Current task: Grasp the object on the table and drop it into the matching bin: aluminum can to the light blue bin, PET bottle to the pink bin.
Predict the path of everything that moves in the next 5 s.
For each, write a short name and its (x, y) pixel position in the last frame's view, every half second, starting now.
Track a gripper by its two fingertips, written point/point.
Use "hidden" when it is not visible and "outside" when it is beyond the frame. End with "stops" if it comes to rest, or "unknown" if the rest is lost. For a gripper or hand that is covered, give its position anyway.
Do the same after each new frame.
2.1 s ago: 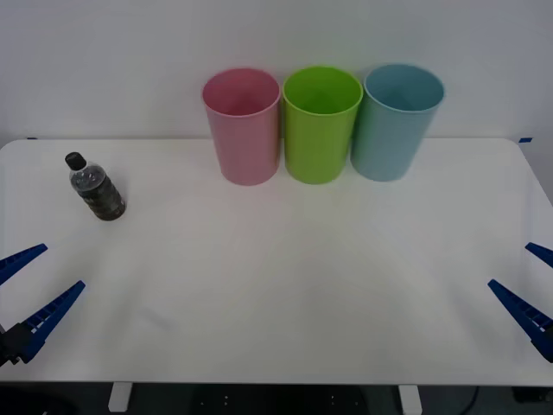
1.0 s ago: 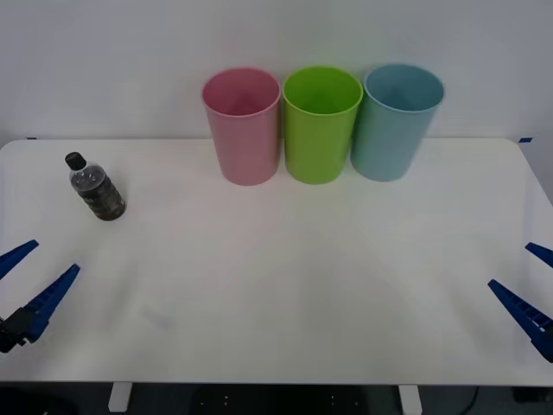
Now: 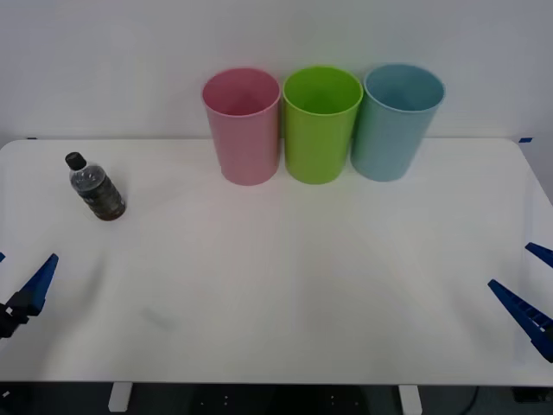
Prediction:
PET bottle with black cap: (98, 189) (98, 189) (98, 189) (98, 189) (98, 189) (98, 189) (98, 189) (100, 189) (104, 186) (102, 175) (99, 146)
left gripper: (3, 254)/(56, 255) (11, 247)/(64, 242) (26, 231)/(79, 227) (46, 212)/(96, 210) (60, 200)/(109, 198) (76, 188)/(123, 186) (83, 182)/(124, 180) (87, 182)/(120, 180) (92, 180)/(121, 179) (94, 169)/(124, 171) (95, 138)/(125, 142)

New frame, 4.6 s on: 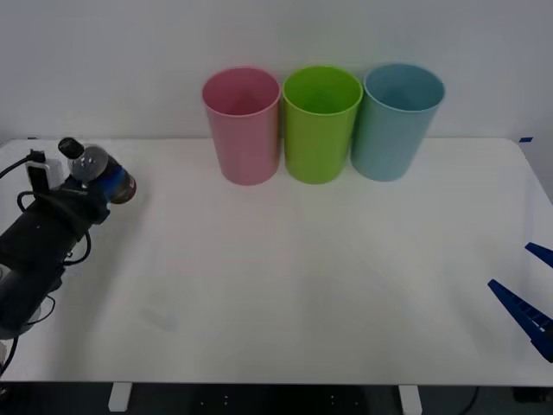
PET bottle with black cap: (101, 173) (99, 140) (104, 102) (134, 63) (171, 44) (195, 38) (219, 33) (233, 48) (235, 88) (236, 129) hidden
left gripper: (94, 166)/(124, 169) (95, 132)/(125, 136) (103, 93)/(133, 98) (133, 53)/(161, 58) (169, 35)/(194, 41) (194, 30)/(218, 37) (219, 25)/(242, 33) (223, 26)/(249, 35) (202, 32)/(236, 43) (181, 39)/(223, 52) (134, 67)/(175, 86)

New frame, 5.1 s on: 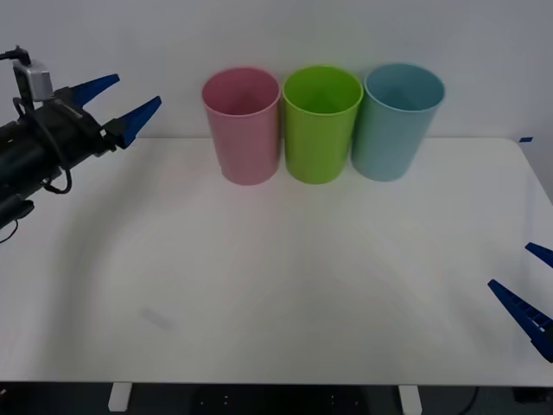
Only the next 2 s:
left gripper: (118, 77)/(160, 99) (66, 126)/(108, 157) (22, 173)/(64, 209) (2, 216)/(38, 254) (0, 239)/(31, 277)

